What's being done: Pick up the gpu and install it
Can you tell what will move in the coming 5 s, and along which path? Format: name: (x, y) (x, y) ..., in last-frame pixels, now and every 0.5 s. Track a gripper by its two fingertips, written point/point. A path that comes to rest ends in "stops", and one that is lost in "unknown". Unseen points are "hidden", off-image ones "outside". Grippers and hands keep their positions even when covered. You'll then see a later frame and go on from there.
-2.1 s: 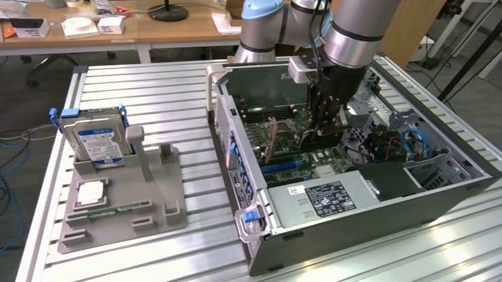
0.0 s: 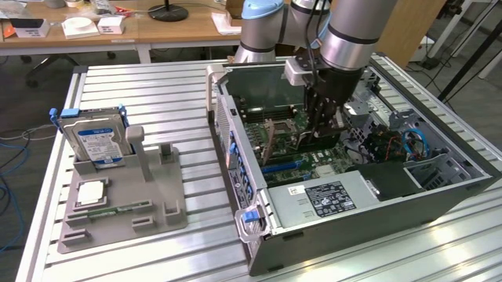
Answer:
graphics card with metal bracket: (302, 142) (302, 142) (301, 143) (300, 143) (299, 144) (298, 144) (297, 145) (296, 145) stops
gripper: (310, 136)/(313, 142) (309, 137)/(312, 142) (309, 137)/(312, 143) (309, 138)/(312, 144) (308, 138)/(311, 144) (306, 139)/(309, 145) (305, 140)/(308, 146) (303, 141)/(306, 146) stops

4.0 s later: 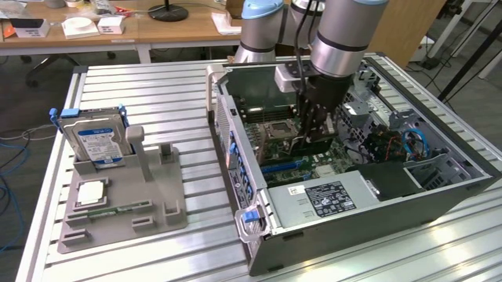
graphics card with metal bracket: (295, 146) (294, 146) (293, 147) (292, 147) (290, 148) (288, 149) (287, 149) (285, 150) stops
gripper: (302, 141)/(305, 147) (301, 142)/(304, 148) (300, 142)/(303, 148) (298, 143)/(301, 149) (296, 144)/(299, 150) (295, 144)/(297, 151) (293, 145)/(296, 151) (292, 146)/(294, 152) stops

